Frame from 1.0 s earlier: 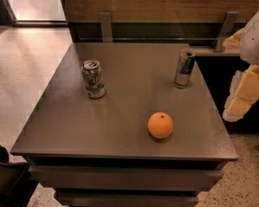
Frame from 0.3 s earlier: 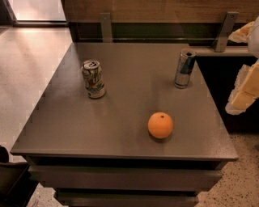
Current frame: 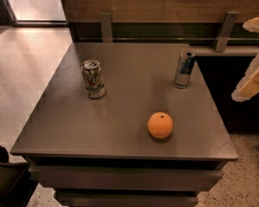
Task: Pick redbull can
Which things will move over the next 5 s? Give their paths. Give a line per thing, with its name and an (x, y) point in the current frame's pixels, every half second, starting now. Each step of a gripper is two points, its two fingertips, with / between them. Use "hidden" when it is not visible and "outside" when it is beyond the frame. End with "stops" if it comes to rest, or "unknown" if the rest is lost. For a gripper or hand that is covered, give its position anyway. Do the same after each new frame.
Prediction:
robot gripper: (235, 97)/(244, 26) (231, 84)/(249, 20) (219, 80)/(241, 27) (206, 78)/(228, 34) (199, 76)/(220, 37) (194, 75)/(214, 40) (192, 76)/(211, 43) (189, 79)/(206, 49) (185, 82)/(202, 54) (178, 83)/(192, 60) (175, 77)/(185, 65)

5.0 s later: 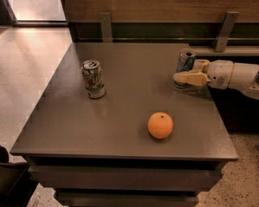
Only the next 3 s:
blue and silver Red Bull can: (185, 68) (184, 68) (183, 68) (182, 66) (180, 58) (181, 47) (182, 37)
robot gripper: (175, 77)/(185, 65) (175, 74)/(183, 65) (174, 74)/(182, 66) (173, 71)/(181, 63) (170, 65)/(178, 56) (170, 55)/(179, 45) (171, 45)/(180, 34)

